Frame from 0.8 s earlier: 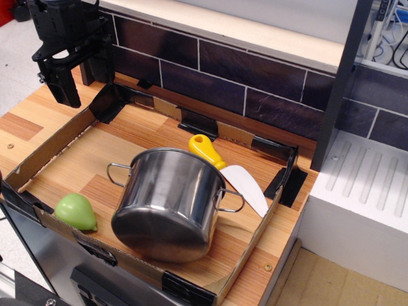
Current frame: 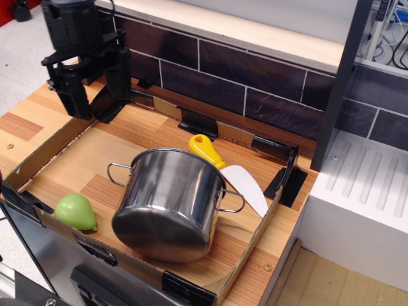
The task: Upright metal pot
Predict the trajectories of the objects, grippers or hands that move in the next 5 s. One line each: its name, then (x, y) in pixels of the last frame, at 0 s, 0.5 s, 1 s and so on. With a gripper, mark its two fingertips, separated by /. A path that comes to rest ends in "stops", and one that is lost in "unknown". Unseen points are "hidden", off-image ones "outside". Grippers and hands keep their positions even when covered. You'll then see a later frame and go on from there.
stainless steel pot: (170, 203) (170, 203) (170, 203) (170, 203) (170, 203) (176, 198) (185, 194) (182, 191) (183, 181) (184, 177) (181, 183)
black robot gripper: (82, 117)/(121, 98) (93, 137)/(134, 120) (96, 161)/(139, 147) (100, 173)/(146, 160) (109, 176)/(154, 164) (125, 177)/(149, 170) (129, 187)/(145, 183) (129, 187)/(144, 182) (133, 184)/(147, 178) (129, 182)/(153, 172) (116, 185)/(158, 170)

